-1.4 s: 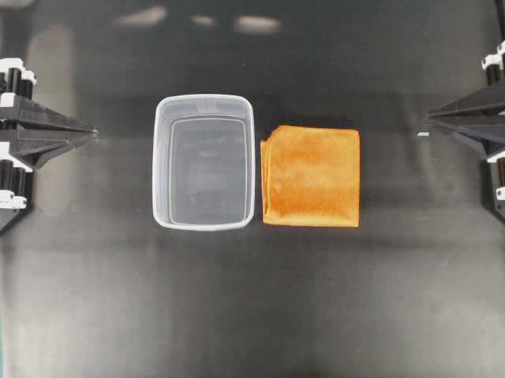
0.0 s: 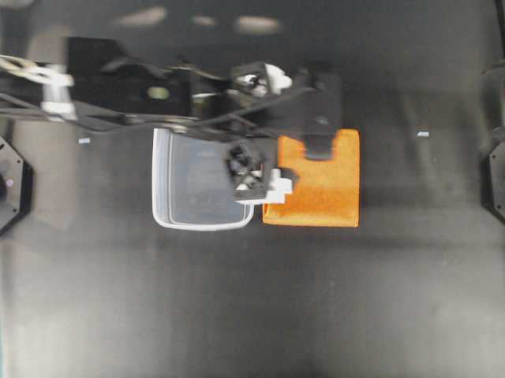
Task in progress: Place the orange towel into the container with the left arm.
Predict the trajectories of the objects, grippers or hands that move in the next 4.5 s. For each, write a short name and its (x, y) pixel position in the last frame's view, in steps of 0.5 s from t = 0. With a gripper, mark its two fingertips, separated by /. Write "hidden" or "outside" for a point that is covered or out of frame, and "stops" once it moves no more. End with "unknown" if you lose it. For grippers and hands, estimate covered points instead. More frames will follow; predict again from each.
orange towel: (310, 176) (310, 176) (312, 176) (308, 172) (249, 159) (205, 153) (206, 160) (207, 165) stops
left gripper: (301, 106)/(299, 177) (328, 136)/(325, 197) (322, 146)/(320, 194) (311, 160)/(310, 169) (242, 145)/(242, 154) (192, 141)/(191, 150) (197, 138)/(194, 159) (191, 94)/(185, 161) (107, 71)/(104, 139) (55, 57)/(54, 125)

